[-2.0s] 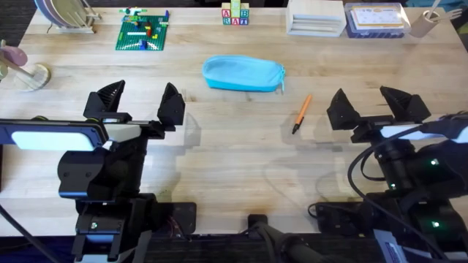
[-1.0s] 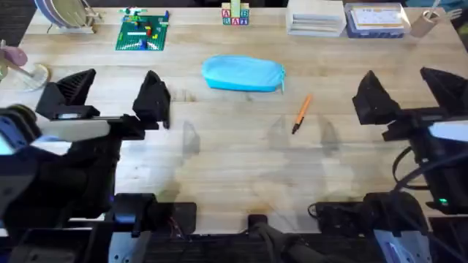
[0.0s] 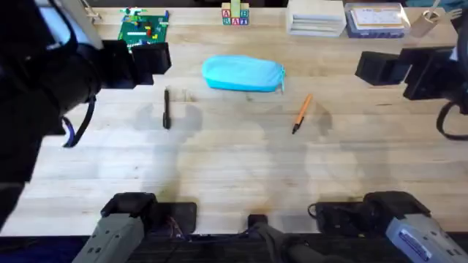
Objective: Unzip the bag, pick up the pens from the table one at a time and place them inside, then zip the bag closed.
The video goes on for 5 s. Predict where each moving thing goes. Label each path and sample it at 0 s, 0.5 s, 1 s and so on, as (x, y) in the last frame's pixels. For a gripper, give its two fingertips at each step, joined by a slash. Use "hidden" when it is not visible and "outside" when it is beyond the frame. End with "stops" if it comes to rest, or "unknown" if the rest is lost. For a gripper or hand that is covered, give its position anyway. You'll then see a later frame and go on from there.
robot's left gripper: (105, 50)/(154, 50) (117, 50)/(162, 50) (120, 52)/(164, 51) (120, 52)/(164, 51) (136, 41)/(175, 56) (148, 29)/(179, 50) (169, 25)/(187, 50) (186, 32)/(195, 59) (193, 31)/(200, 56) (207, 47)/(213, 67) (213, 49)/(218, 68)
robot's right gripper: (366, 56)/(415, 54) (358, 55)/(404, 54) (354, 58)/(398, 56) stops

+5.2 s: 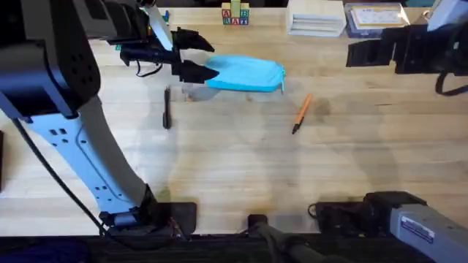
robot's left gripper: (214, 49)/(219, 68) (214, 49)/(219, 68) (216, 58)/(216, 58) stops
robot's right gripper: (354, 57)/(398, 56) (354, 57)/(398, 56) (354, 57)/(398, 56) (334, 65)/(371, 64) (308, 75)/(335, 74) (298, 74)/(322, 73) (289, 72)/(310, 70) (275, 72)/(296, 68) (275, 72)/(296, 68) (275, 74)/(293, 71) (274, 75)/(286, 73)

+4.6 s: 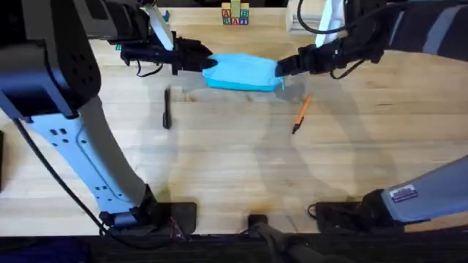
robot's right gripper: (276, 73)/(292, 71) (274, 74)/(285, 73) (277, 73)/(282, 72) (278, 73)/(282, 72) (281, 73)/(281, 73) (288, 76)/(288, 76) (298, 68)/(298, 68) (292, 69)/(292, 69) (278, 63)/(278, 63) (263, 57)/(263, 57) (255, 54)/(255, 54)

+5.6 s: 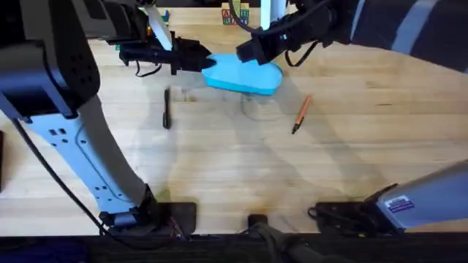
robot's left gripper: (215, 58)/(215, 58) (215, 58)/(215, 58) (215, 58)/(215, 58) (215, 58)/(215, 58) (215, 58)/(215, 58) (215, 58)/(215, 58) (215, 59)/(215, 59) (215, 59)/(215, 59) (215, 59)/(215, 59) (213, 50)/(218, 69) (213, 54)/(218, 71)
robot's right gripper: (239, 54)/(239, 54) (228, 52)/(228, 52) (216, 53)/(216, 53) (209, 51)/(209, 51) (207, 53)/(207, 53) (207, 53)/(207, 53) (199, 56)/(211, 50) (188, 53)/(215, 40) (224, 52)/(250, 38) (253, 50)/(283, 31) (264, 54)/(297, 33)

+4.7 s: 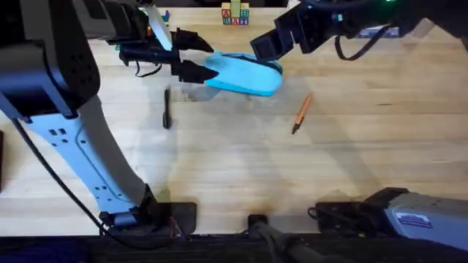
robot's left gripper: (213, 50)/(218, 69) (205, 50)/(211, 67) (173, 32)/(188, 58) (154, 37)/(180, 63) (155, 55)/(181, 79) stops
robot's right gripper: (256, 46)/(288, 26) (268, 52)/(301, 32) (295, 61)/(310, 51) (303, 56)/(303, 56) (295, 55)/(295, 55) (288, 52)/(288, 52) (281, 58)/(281, 58) (274, 59)/(274, 59) (269, 65)/(269, 65) (266, 64)/(266, 64) (264, 70)/(264, 70)

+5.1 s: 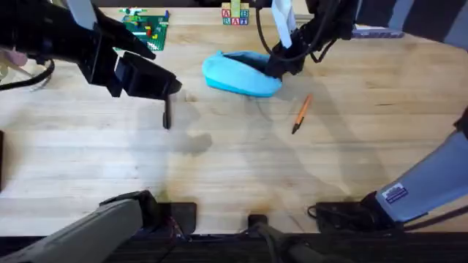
robot's right gripper: (264, 71)/(264, 71) (262, 77)/(265, 67) (259, 84)/(268, 60) (267, 70)/(281, 44) (283, 53)/(310, 26) (318, 60)/(361, 47) (330, 73)/(376, 70) (321, 76)/(364, 91) (305, 96)/(338, 113) (297, 102)/(327, 117) (299, 102)/(328, 117)

